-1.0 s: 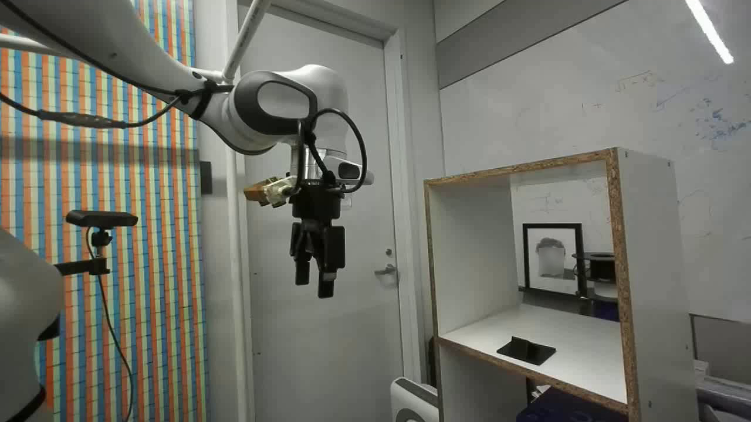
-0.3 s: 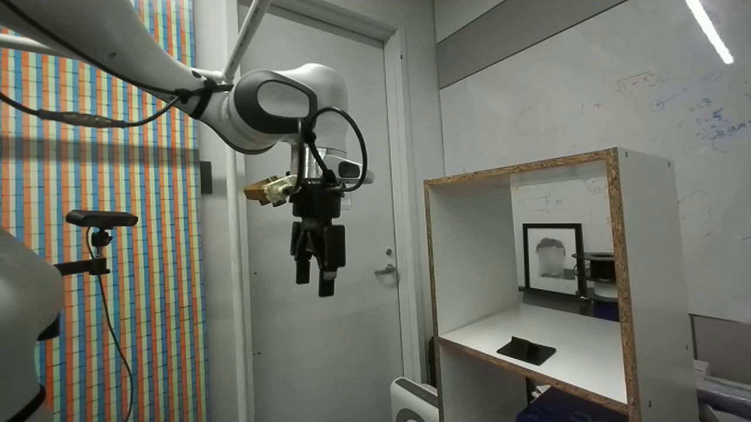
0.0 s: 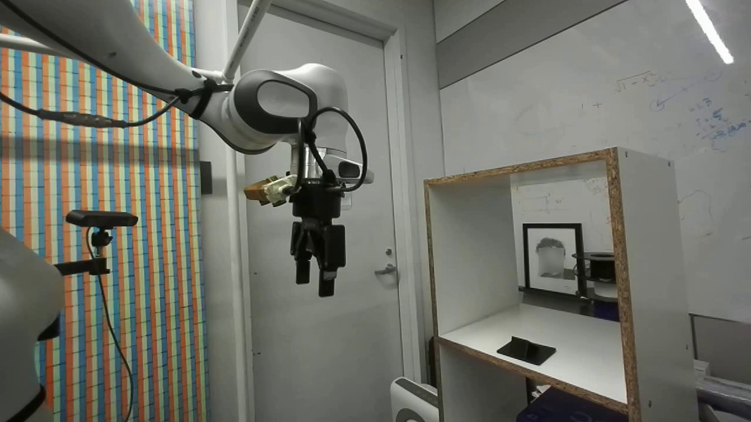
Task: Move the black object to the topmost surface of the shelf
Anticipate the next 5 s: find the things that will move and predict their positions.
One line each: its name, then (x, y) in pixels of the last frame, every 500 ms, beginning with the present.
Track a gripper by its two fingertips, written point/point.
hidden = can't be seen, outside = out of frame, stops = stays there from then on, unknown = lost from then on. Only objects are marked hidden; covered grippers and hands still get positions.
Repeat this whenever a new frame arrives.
black flat object with raised tab: (526, 349) (526, 349) (526, 349) (526, 349) (526, 349) (526, 349) (522, 349) (517, 348) (503, 339) (467, 307) (449, 207)
gripper: (327, 295)/(305, 285) (337, 294)/(312, 283) (384, 307)/(349, 291) (465, 334)/(420, 317) (538, 331)/(485, 324) (550, 336)/(501, 329) (540, 343)/(512, 337) (526, 342)/(511, 337) (504, 345)/(491, 339) (462, 323)/(450, 318) (443, 197)/(432, 198)

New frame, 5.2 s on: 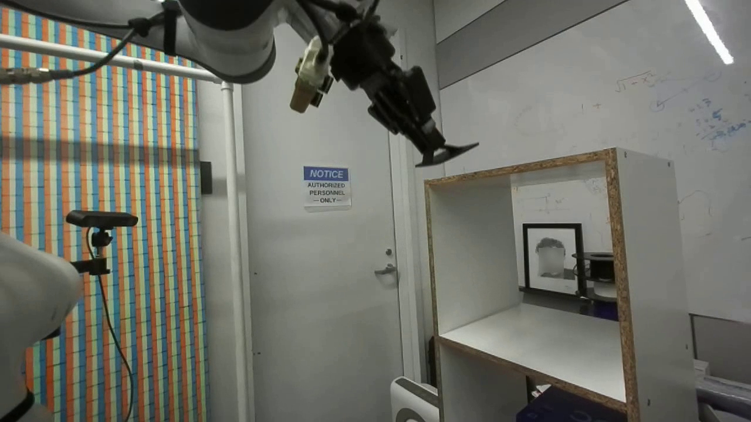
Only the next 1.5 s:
black flat object with raised tab: (446, 154) (494, 108) (547, 130) (567, 152)
gripper: (442, 144)/(431, 148) (487, 94)/(476, 98) (557, 123)/(543, 125) (575, 132)/(550, 137)

